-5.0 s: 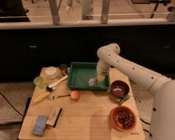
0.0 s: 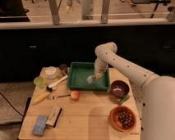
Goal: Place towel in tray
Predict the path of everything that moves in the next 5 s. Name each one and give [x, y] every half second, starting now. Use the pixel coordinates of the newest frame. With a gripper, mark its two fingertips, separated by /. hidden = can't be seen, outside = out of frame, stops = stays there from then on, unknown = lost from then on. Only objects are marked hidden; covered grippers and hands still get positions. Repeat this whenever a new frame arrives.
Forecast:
grey towel: [92, 79] [92, 80] [92, 80] [92, 81] [92, 81] [92, 82] [92, 82] stops
robot gripper: [96, 78]/[95, 77] [96, 79]/[95, 77] [97, 80]/[96, 77] [97, 80]/[96, 78] [97, 81]/[96, 78] [97, 82]/[97, 78] [98, 83]/[97, 78] [98, 84]/[97, 79] [99, 85]/[98, 79] [100, 85]/[99, 79] [100, 85]/[99, 79]

